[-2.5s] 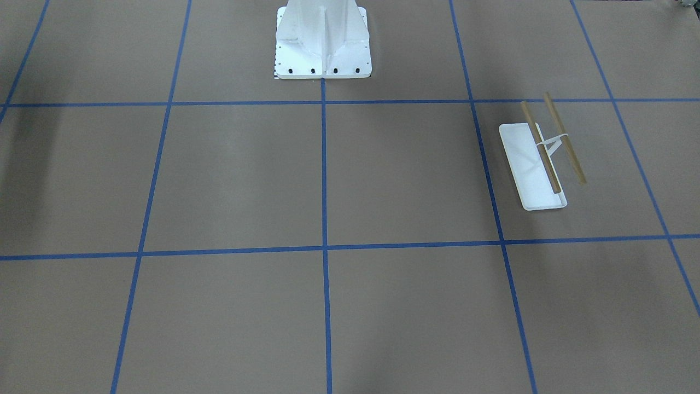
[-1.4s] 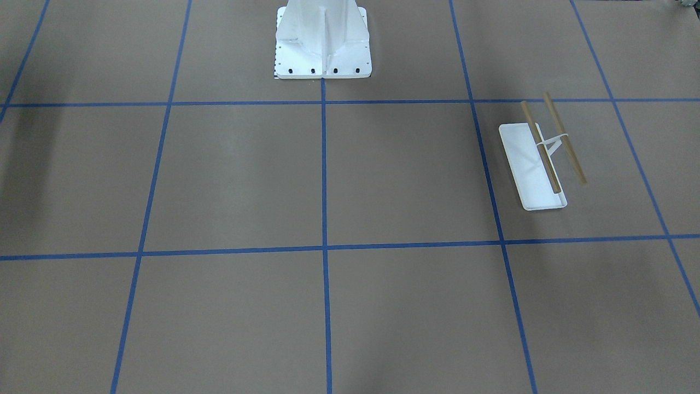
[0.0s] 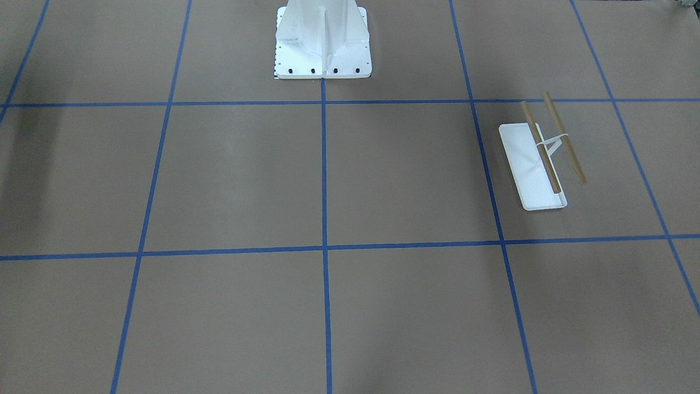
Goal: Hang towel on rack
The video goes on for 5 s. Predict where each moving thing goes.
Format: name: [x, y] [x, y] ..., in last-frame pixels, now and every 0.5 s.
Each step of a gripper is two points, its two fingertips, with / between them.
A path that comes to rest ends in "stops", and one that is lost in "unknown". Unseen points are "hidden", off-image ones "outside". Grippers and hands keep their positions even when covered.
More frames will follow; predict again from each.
blue and grey towel: hidden hidden hidden hidden hidden hidden hidden hidden hidden [30, 203] [130, 184]
robot's left gripper: outside outside outside outside outside outside outside outside outside outside/[696, 181] [574, 196]/[538, 202]
robot's right gripper: outside outside outside outside outside outside outside outside outside outside [152, 146]/[150, 147]

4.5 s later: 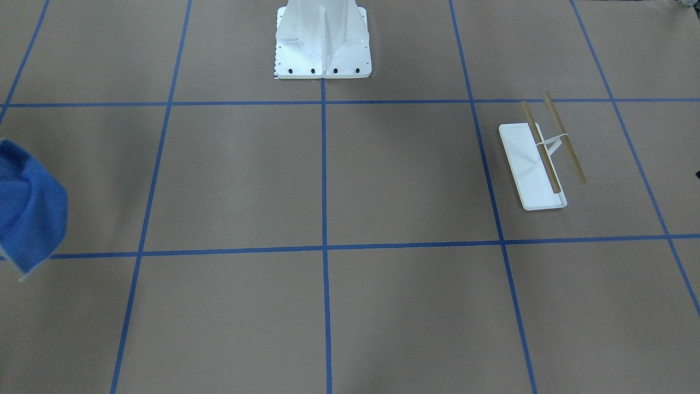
blue and grey towel: [24, 205] [124, 186] [223, 167] [266, 150] [279, 139] [279, 138] [279, 137] [312, 161] [347, 187] [410, 174] [482, 152]
robot's left gripper: outside [586, 196]/[550, 201] [434, 186]/[394, 194] [355, 187]/[313, 193] [323, 184]/[279, 189] [315, 180]/[274, 185] [298, 182]/[284, 184] [294, 187]/[293, 187] [328, 189]/[328, 189] [429, 162]/[429, 162] [511, 130]/[510, 130]
robot's right gripper: outside [143, 148]/[142, 149] [235, 135]/[233, 136] [266, 121]/[264, 122] [277, 112]/[275, 113] [276, 111]/[275, 112] [274, 112]/[273, 112] [273, 112]/[268, 115] [229, 112]/[191, 129] [129, 128]/[73, 144] [64, 155]/[5, 167]

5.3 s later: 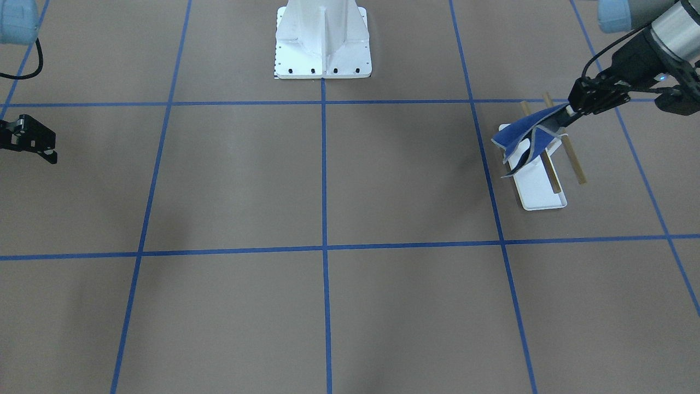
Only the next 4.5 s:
blue and grey towel: [529, 137] [552, 146] [549, 147] [546, 148] stops
robot's left gripper: [560, 124]/[559, 124] [608, 132]/[607, 131] [622, 140]/[622, 140] [634, 144]/[625, 143] [680, 149]/[643, 145] outside/[692, 165] outside outside stops
robot's right gripper: [51, 162]/outside [52, 162]/outside [53, 162]/outside [53, 161]/outside [35, 165]/outside outside outside outside stops

